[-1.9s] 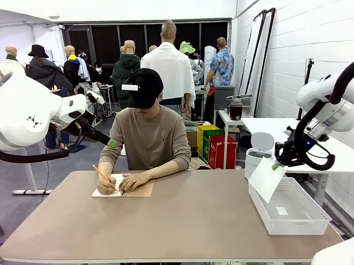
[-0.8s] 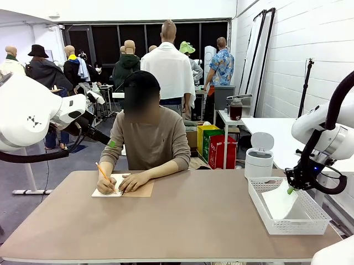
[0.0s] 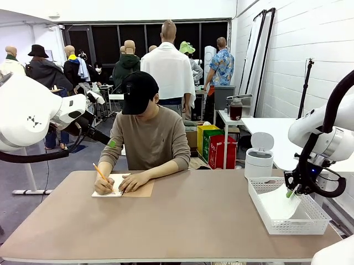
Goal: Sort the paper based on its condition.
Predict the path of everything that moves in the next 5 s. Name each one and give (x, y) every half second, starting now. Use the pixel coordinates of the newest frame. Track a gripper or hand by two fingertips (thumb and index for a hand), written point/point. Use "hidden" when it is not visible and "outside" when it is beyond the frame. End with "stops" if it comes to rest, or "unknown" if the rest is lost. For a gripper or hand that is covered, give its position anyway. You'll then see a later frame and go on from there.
flat white paper sheet: (279, 203) (287, 204) (291, 203) (294, 202) (298, 201) (296, 200) (291, 203) (285, 206) stops
orange pencil: (104, 178) (103, 178) (102, 178) (101, 178) (100, 178) (100, 177) (99, 177) (98, 177) (97, 177) stops
hand on the left: (111, 185)/(111, 190) (110, 185)/(110, 190) (109, 185)/(109, 190) (108, 185)/(107, 189) (107, 184)/(106, 189) (107, 184)/(106, 189) (106, 184)/(105, 189) (105, 184)/(103, 189) (105, 184)/(103, 189) (103, 184)/(101, 189) (102, 184)/(100, 189)
robot's right gripper: (292, 198)/(288, 197) (298, 197)/(282, 190) (303, 195)/(280, 186) (305, 196)/(281, 188) (305, 194)/(281, 185) (304, 193)/(280, 184) (296, 179)/(274, 169) (291, 171)/(269, 160) (273, 166)/(251, 158) (259, 161)/(239, 158) (259, 162)/(239, 158)

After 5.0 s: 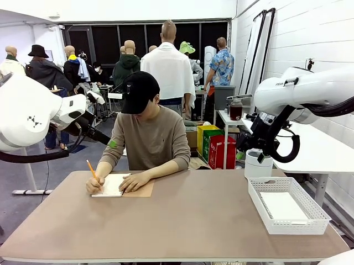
white notebook page: (112, 185) (112, 185) (112, 185) (112, 185) (112, 185) (112, 185) (112, 185) (113, 184) (114, 182) (115, 181) (118, 177)
orange pencil: (95, 177) (93, 177) (92, 177) (90, 176) (89, 176) (97, 175) (120, 173) (138, 176) (155, 181) (165, 184) (165, 184)
hand on the left: (102, 184)/(100, 189) (100, 185)/(97, 189) (98, 185)/(96, 189) (97, 185)/(95, 189) (96, 184)/(93, 189) (103, 181)/(100, 185) (123, 171)/(119, 175) (125, 174)/(122, 179) (123, 180)/(120, 186) (122, 184)/(118, 192) (127, 179)/(122, 186)
hand on the right: (123, 177)/(119, 190) (123, 177)/(119, 190) (123, 177)/(119, 190) (123, 177)/(119, 190) (123, 177)/(119, 190) (125, 175)/(123, 185) (132, 169)/(130, 174) (134, 172)/(133, 178) (136, 178)/(135, 186) (135, 181)/(132, 191) (134, 180)/(128, 192)
robot's right gripper: (259, 162)/(239, 158) (246, 154)/(228, 155) (236, 154)/(223, 161) (235, 154)/(222, 161) (228, 146)/(215, 151) (226, 145)/(213, 150) stops

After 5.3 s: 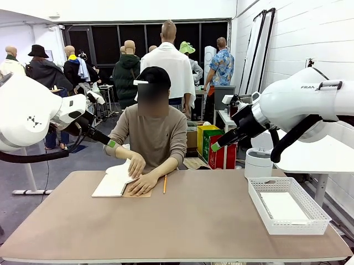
white notebook page: (122, 172) (132, 161) (141, 152) (138, 158) (142, 156) (137, 156) (139, 157) (141, 158) (141, 154) (141, 150) (140, 150)
hand on the left: (133, 171)/(130, 176) (142, 155)/(143, 160) (143, 140)/(145, 145) (135, 151)/(134, 154) (137, 156)/(134, 160) (133, 157)/(132, 161) (138, 154)/(138, 160) (143, 150)/(145, 157) (141, 148)/(145, 153) (140, 142)/(144, 144) (138, 142)/(144, 144)
hand on the right: (134, 180)/(128, 192) (134, 181)/(128, 192) (134, 181)/(128, 192) (140, 151)/(133, 163) (150, 158)/(146, 163) (146, 158)/(139, 163) (149, 158)/(143, 163) (146, 154)/(143, 158) (139, 149)/(134, 154) (141, 144)/(132, 152) (140, 144)/(131, 151)

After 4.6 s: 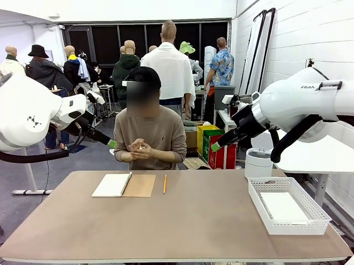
white notebook page: (141, 149) (140, 150) (138, 151) (140, 153) (151, 161) (173, 190) (182, 204) stops
orange pencil: (165, 184) (165, 184) (165, 184) (165, 184) (165, 184) (165, 184) (165, 184) (165, 184) (165, 184) (147, 181) (126, 176)
hand on the left: (139, 141)/(144, 142) (138, 143)/(144, 145) (137, 144)/(144, 148) (137, 140)/(144, 149) (134, 138)/(142, 148) (134, 143)/(140, 152) (132, 147)/(137, 154) (132, 148)/(136, 152) (136, 149)/(139, 154) (129, 158)/(131, 162) (120, 168)/(119, 171)
hand on the right: (142, 144)/(131, 151) (139, 145)/(131, 151) (137, 146)/(130, 150) (138, 148)/(134, 153) (148, 156)/(144, 161) (165, 184)/(173, 187) (166, 184)/(177, 186) (160, 172)/(167, 173) (162, 176)/(168, 177) (151, 176)/(154, 179) (137, 175)/(137, 180)
robot's right gripper: (226, 144)/(213, 148) (226, 144)/(213, 148) (226, 144)/(213, 148) (226, 144)/(213, 148) (226, 144)/(213, 148) (226, 144)/(213, 148) (226, 144)/(213, 148) (226, 144)/(213, 148) (226, 144)/(213, 148) (220, 147)/(208, 154) (208, 158)/(197, 167)

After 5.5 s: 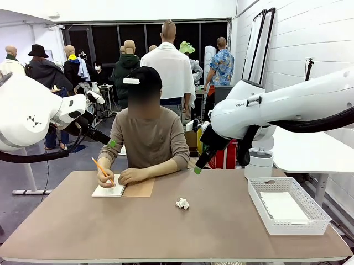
white notebook page: (183, 204) (183, 204) (183, 204) (183, 204) (183, 204) (183, 204) (183, 204) (183, 204) (183, 203) (183, 202) (187, 196)
hand on the left: (111, 178)/(108, 179) (112, 180)/(110, 182) (113, 183)/(112, 185) (114, 185)/(114, 188) (114, 185)/(114, 188) (114, 184)/(114, 188) (111, 184)/(110, 188) (110, 185)/(109, 189) stops
robot's right gripper: (206, 161)/(196, 171) (204, 164)/(194, 174) (194, 180)/(185, 191) (193, 188)/(185, 200) (192, 188)/(185, 200) (191, 189)/(185, 201) (189, 192)/(182, 204) (187, 194)/(181, 206) (186, 197)/(181, 206) (184, 200)/(182, 204) (185, 197)/(184, 199)

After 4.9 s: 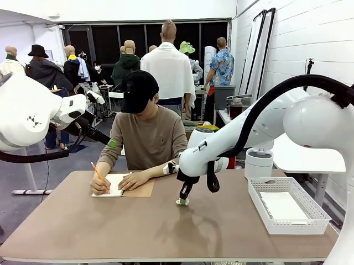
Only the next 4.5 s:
white notebook page: (183, 202) (207, 174) (218, 161) (222, 158) (237, 149) (252, 145) (257, 147) (260, 151) (261, 153) (260, 154)
orange pencil: (101, 178) (99, 178) (97, 178) (96, 178) (94, 178) (93, 177) (92, 177) (90, 177) stops
hand on the left: (108, 184)/(107, 189) (106, 185)/(105, 189) (105, 185)/(103, 189) (104, 185)/(102, 189) (102, 185)/(100, 189) (101, 185)/(99, 189) (100, 185)/(97, 189) (98, 185)/(95, 189) stops
robot's right gripper: (184, 199)/(183, 201) (203, 174)/(201, 176) (226, 158)/(223, 159) (225, 158)/(222, 160) (234, 149)/(231, 150) (253, 143)/(250, 144) (259, 148)/(255, 149) (263, 149)/(259, 149) (263, 152)/(260, 152) (264, 152)/(258, 152)

